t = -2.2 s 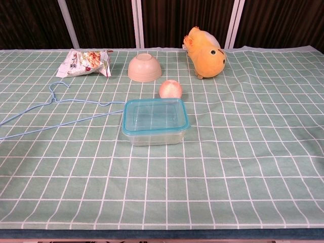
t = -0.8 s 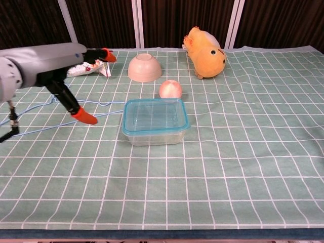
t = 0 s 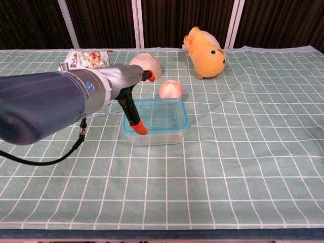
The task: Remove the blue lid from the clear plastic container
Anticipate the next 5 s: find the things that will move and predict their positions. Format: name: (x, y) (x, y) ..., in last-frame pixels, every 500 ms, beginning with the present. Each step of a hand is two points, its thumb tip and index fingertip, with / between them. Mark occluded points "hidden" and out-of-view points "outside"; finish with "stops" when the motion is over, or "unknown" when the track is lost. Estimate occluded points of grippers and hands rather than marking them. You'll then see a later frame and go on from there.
blue plastic lid: (155, 116) (155, 116) (159, 117) (159, 119) (164, 124) (166, 128) (162, 129) (169, 131) (180, 135) (186, 138) (186, 138)
clear plastic container: (156, 124) (156, 124) (159, 125) (159, 127) (163, 131) (166, 136) (162, 137) (169, 138) (179, 143) (185, 145) (185, 145)
left robot hand: (146, 133)/(153, 80) (154, 141)/(158, 92) (159, 144)/(164, 96) (157, 146)/(170, 99) (157, 150)/(182, 101) (157, 154)/(188, 104) (151, 156)/(183, 108) (158, 158)/(189, 110) (168, 163)/(200, 114) (175, 166)/(207, 117) (175, 166)/(207, 117)
right robot hand: outside outside outside outside outside (295, 183)/(276, 103) (256, 190)/(245, 113) (236, 181)/(230, 108) (228, 177)/(226, 107) (220, 176)/(222, 108) (210, 166)/(218, 102)

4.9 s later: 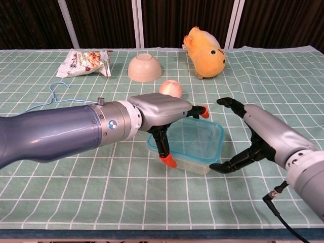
blue plastic lid: (187, 139) (184, 136) (184, 134) (182, 132) (180, 129) (176, 124) (189, 125) (190, 122) (198, 117) (200, 112) (210, 104)
clear plastic container: (186, 146) (183, 143) (183, 142) (182, 142) (180, 141) (177, 141) (186, 142) (186, 143) (184, 147) (178, 152) (169, 160)
left robot hand: (176, 167)/(207, 117) (173, 165)/(204, 116) (171, 165)/(203, 116) (171, 164)/(203, 116) (170, 164)/(202, 117) (168, 165)/(202, 117) (179, 166)/(211, 113) (174, 161)/(209, 110) (165, 156)/(202, 103) (154, 138)/(192, 82) (145, 126)/(181, 69)
right robot hand: (210, 166)/(218, 102) (208, 162)/(220, 101) (209, 155)/(225, 95) (207, 150)/(226, 91) (204, 141)/(228, 89) (202, 127)/(231, 80) (215, 138)/(237, 84) (218, 131)/(221, 110) (229, 119)/(225, 115) (230, 104)/(225, 104) (234, 86)/(227, 87)

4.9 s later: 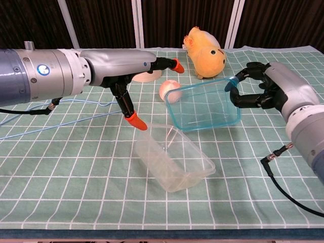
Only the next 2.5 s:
blue plastic lid: (203, 105) (227, 101) (228, 96) (218, 99) (212, 106) (212, 106)
clear plastic container: (173, 157) (160, 167) stops
left robot hand: (146, 129)/(182, 72) (133, 114)/(168, 55) (104, 97)/(136, 35) (65, 93)/(96, 26) (40, 99)/(73, 28) outside
right robot hand: (233, 88)/(226, 89) (238, 84)/(234, 76) (241, 82)/(250, 54) (255, 77)/(273, 34) (276, 80)/(292, 33) outside

